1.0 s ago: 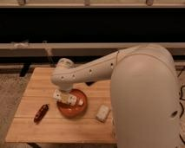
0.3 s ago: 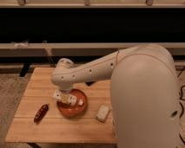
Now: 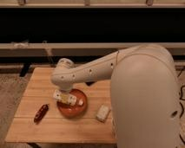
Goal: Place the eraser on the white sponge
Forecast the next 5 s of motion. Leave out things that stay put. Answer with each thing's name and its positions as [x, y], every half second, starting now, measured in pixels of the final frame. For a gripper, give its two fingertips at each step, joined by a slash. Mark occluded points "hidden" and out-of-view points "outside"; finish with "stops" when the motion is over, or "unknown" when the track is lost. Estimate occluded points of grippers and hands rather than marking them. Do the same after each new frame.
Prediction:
robot's right gripper: [64, 102]/[68, 83] [64, 102]/[68, 83] [65, 101]/[69, 82] [72, 90]/[75, 71] [79, 84]/[80, 66] [87, 76]/[86, 60] [90, 76]/[88, 61] [90, 79]/[87, 65] [92, 80]/[89, 66] [91, 82]/[89, 69] [93, 84]/[90, 72]

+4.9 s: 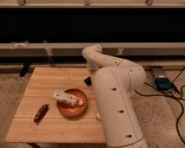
black eraser: [92, 79] [92, 79] [92, 80] [92, 80] [91, 83] [95, 91] [101, 98] [103, 104] [104, 107] [104, 109] [103, 110]
robot's right gripper: [93, 84]/[90, 72] [94, 85]/[91, 73] [92, 83]/[91, 77] [91, 80]/[91, 79] [90, 83]/[90, 82] [93, 91]/[93, 90] [100, 98]/[99, 97] [102, 104]/[102, 103] [104, 108]/[103, 106] [103, 115]/[102, 101] [104, 119]/[101, 100]

